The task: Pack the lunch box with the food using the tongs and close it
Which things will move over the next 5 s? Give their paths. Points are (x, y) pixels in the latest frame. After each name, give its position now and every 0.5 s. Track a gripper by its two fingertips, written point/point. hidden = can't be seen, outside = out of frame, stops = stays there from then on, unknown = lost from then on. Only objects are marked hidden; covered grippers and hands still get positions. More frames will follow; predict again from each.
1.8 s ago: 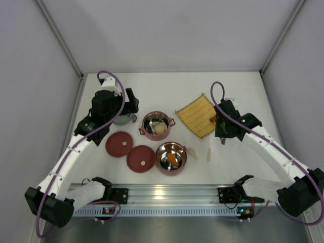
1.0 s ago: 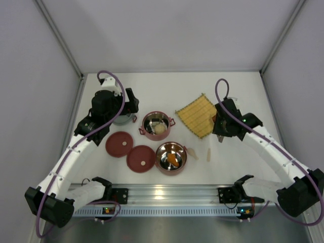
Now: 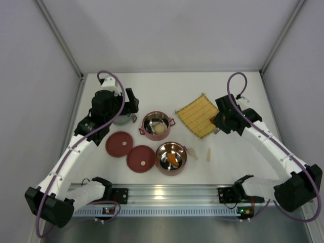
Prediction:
metal tongs: (217, 121) (216, 121) (215, 121) (215, 122) (213, 122) (212, 122) (207, 119) (202, 125) (200, 137) (198, 147) (199, 148)
reddish-orange food piece: (214, 119) hidden hidden hidden (207, 118) (205, 119) (195, 113) (182, 118) (176, 133) (174, 146) (174, 147)
robot's right gripper: (216, 122)/(221, 127) (212, 124)/(218, 128) (211, 125)/(215, 128) (211, 126)/(215, 128) (212, 125)/(215, 127) (213, 127)/(216, 128) (211, 124)/(214, 124) (211, 130)/(213, 130) (206, 145)/(209, 145) (206, 152)/(208, 152) (206, 152)/(208, 152)

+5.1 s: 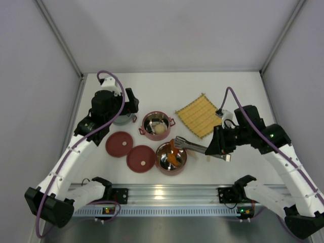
metal tongs: (199, 148) (195, 144) (190, 136) (185, 128) (213, 122) (241, 117) (244, 122) (246, 127) (248, 131) stops
reddish-orange food piece: (174, 147) (177, 156) (178, 157) stops
robot's right gripper: (206, 152)/(209, 152) (205, 152)/(208, 152) (203, 148)/(207, 147) (193, 133)/(197, 133) (190, 122)/(194, 122) (241, 120)/(246, 123) (250, 120)/(255, 124) (242, 129)/(250, 135) (239, 133)/(248, 140) (241, 127)/(253, 135) (220, 103)/(232, 107)

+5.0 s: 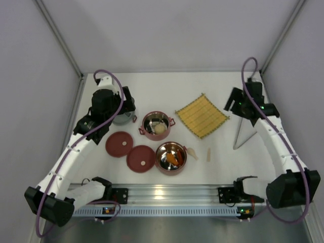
dark red round lid: (119, 144) (119, 144) (119, 144) (119, 144) (119, 144) (119, 146) (116, 146) (122, 137) (147, 124) (155, 120) (155, 121)
robot's left gripper: (114, 103)/(132, 100) (89, 80)/(109, 71) (84, 82)/(105, 73) (84, 84)/(105, 75) (83, 84)/(104, 75) (83, 84)/(104, 75) (84, 85)/(105, 76) (84, 85)/(105, 77) (96, 94)/(116, 87) (107, 103)/(126, 97) (111, 108)/(129, 102)
robot's right gripper: (226, 107)/(239, 112) (142, 102)/(148, 101) (127, 136)/(131, 134) (130, 140)/(135, 138) (131, 143)/(136, 142) (130, 143)/(132, 143) (130, 143)/(130, 143) (127, 130)/(128, 130) (160, 118)/(161, 118) (169, 117)/(169, 117) (168, 119)/(169, 119)

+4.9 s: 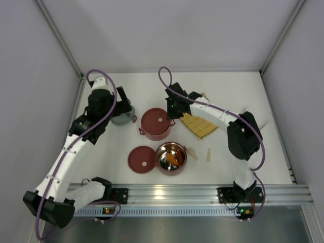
robot's left gripper: (110, 107)/(128, 101) (119, 113)/(136, 109) (124, 120)/(142, 116) (128, 127)/(144, 124) (128, 128)/(145, 125) (127, 129)/(144, 126) (129, 127)/(145, 124) (131, 125)/(147, 122) (133, 123)/(149, 119) (134, 122)/(149, 118) (132, 126)/(147, 121)

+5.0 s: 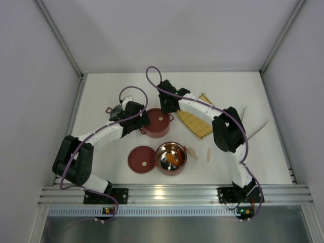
robot's left gripper: (131, 128)/(147, 122) (130, 131)/(145, 125) (131, 132)/(146, 126) (133, 130)/(147, 124) (132, 130)/(146, 124) (123, 124)/(140, 118) (116, 112)/(134, 105) (107, 118)/(126, 112) (105, 113)/(124, 105) (103, 104)/(122, 95) (101, 97)/(120, 86)
robot's right gripper: (165, 114)/(169, 113) (165, 114)/(169, 113) (165, 114)/(169, 113) (165, 114)/(169, 113) (169, 116)/(175, 115) (171, 106)/(178, 105) (149, 137)/(155, 133) (142, 145)/(147, 141) (144, 150)/(148, 146) (146, 153)/(150, 149) (147, 154)/(150, 150)

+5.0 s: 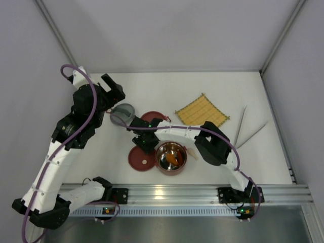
dark red round lid: (142, 158) (143, 157) (143, 157) (142, 158) (138, 155) (136, 140) (150, 127) (166, 137) (172, 152) (172, 155) (171, 156)
robot's left gripper: (101, 97)/(120, 86) (101, 97)/(120, 86) (101, 97)/(120, 87) (101, 97)/(120, 87) (101, 97)/(120, 87) (97, 96)/(116, 85) (97, 95)/(116, 85) (118, 113)/(135, 106) (132, 133)/(147, 129) (140, 145)/(157, 143) (140, 150)/(156, 148)
robot's right gripper: (147, 154)/(151, 149) (148, 147)/(153, 143) (149, 149)/(153, 145) (151, 149)/(153, 147) (151, 149)/(151, 149) (140, 130)/(141, 130) (165, 114)/(165, 114) (186, 133)/(186, 133) (186, 145)/(187, 145) (186, 147)/(186, 147) (183, 149)/(184, 148)

